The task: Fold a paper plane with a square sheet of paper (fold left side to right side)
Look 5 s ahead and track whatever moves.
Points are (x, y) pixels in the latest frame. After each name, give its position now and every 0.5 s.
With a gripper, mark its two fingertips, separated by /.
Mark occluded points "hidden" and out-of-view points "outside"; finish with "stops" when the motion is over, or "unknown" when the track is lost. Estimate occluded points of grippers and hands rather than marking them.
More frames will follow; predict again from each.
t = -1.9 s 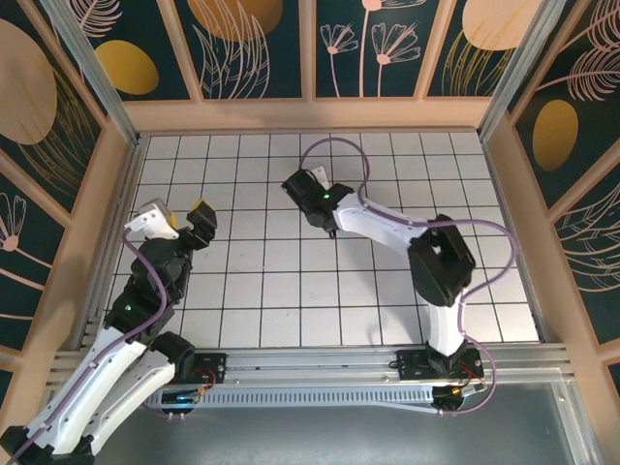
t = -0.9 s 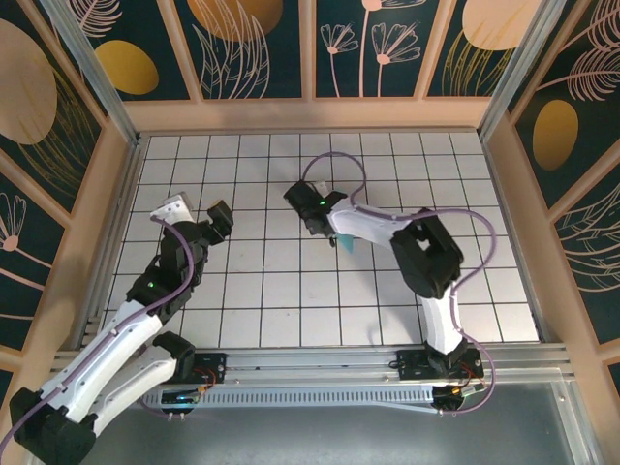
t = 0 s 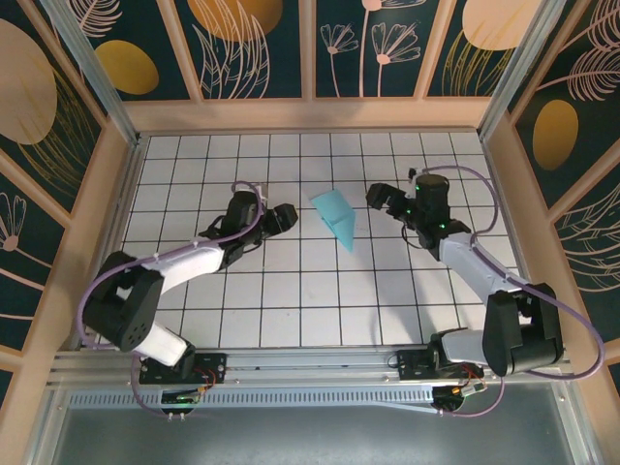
light blue folded paper: (337, 216) (337, 216) (337, 216) (336, 217) (330, 222) (316, 226) (310, 234) (310, 237) (311, 245) stops
robot's left gripper: (277, 218)/(294, 212) (306, 215)/(320, 208) (313, 210)/(327, 201) (320, 208)/(327, 203) (318, 207)/(318, 207) (305, 213)/(305, 213) (302, 221)/(302, 221) (300, 222)/(300, 222) (300, 230)/(300, 230) (284, 234)/(297, 234) (289, 242)/(303, 247)
robot's right gripper: (372, 192)/(398, 202) (386, 199)/(404, 211) (394, 198)/(413, 210) (396, 200)/(415, 212) (390, 205)/(406, 212) (347, 222)/(355, 221) (321, 230)/(325, 227) (321, 227)/(324, 225) (322, 225)/(324, 225) (325, 231)/(325, 231) (327, 227)/(328, 227)

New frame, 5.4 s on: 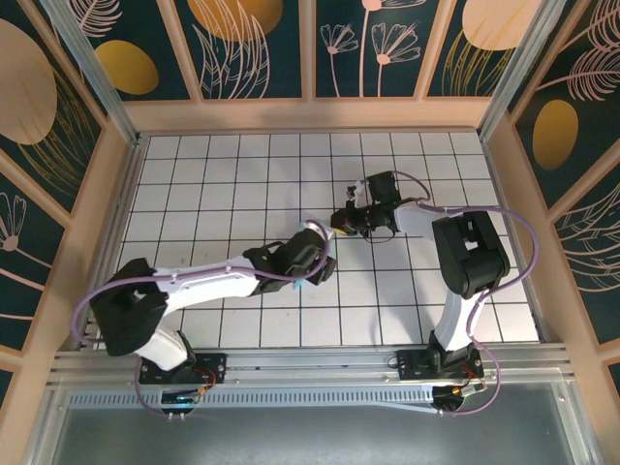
light blue folded paper: (310, 250) (311, 249) (311, 248) (313, 248) (317, 247) (325, 244) (330, 242) (333, 242) stops
robot's left gripper: (313, 252)/(329, 261) (308, 258)/(324, 268) (303, 260)/(315, 267) (309, 263)/(310, 263) (317, 266)/(317, 266) (325, 258)/(325, 258) (330, 252)/(330, 252) (334, 251)/(334, 251) stops
robot's right gripper: (328, 227)/(328, 227) (328, 228)/(328, 228) (329, 229)/(329, 229) (330, 230)/(331, 230) (367, 208)/(374, 213) (367, 220)/(375, 225) (361, 225)/(368, 230) (348, 228)/(355, 233) (344, 233)/(350, 238) (342, 229)/(348, 234) (339, 231)/(346, 236)

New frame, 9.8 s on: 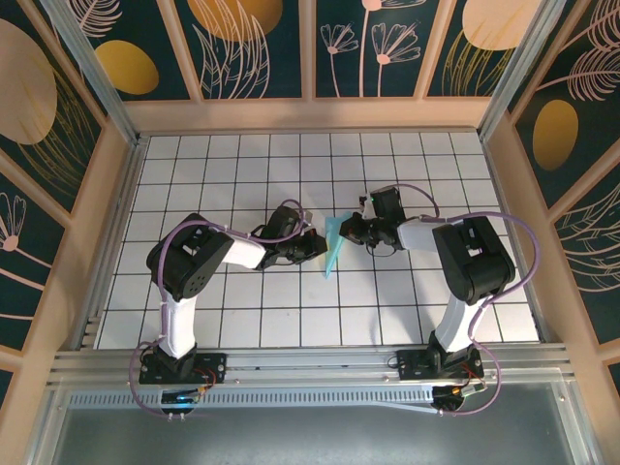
robot's left gripper: (327, 248)/(327, 248) (327, 248)/(327, 248) (327, 248)/(327, 248) (325, 247)/(328, 246) (319, 235)/(320, 235) (337, 241)/(337, 241) (334, 247)/(334, 247) (333, 251)/(333, 251) stops

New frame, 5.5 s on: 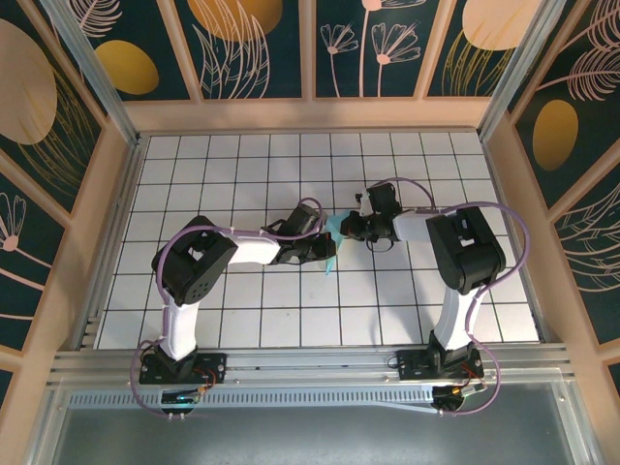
robot's right gripper: (342, 231)/(342, 231) (350, 219)/(350, 220) (366, 202)/(366, 202) (353, 211)/(353, 211) (335, 230)/(335, 230) (336, 238)/(336, 238) stops

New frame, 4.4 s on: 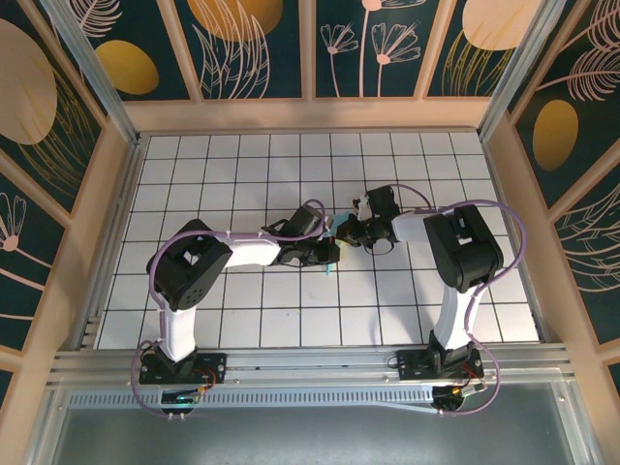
robot's left gripper: (338, 257)/(338, 257) (336, 260)/(336, 260) (335, 261)/(335, 261) (333, 263)/(333, 263) (326, 267)/(326, 267) (332, 250)/(332, 250) (322, 257)/(322, 257) (338, 248)/(338, 248) (343, 251)/(343, 251) (339, 258)/(339, 258) (336, 264)/(336, 264)

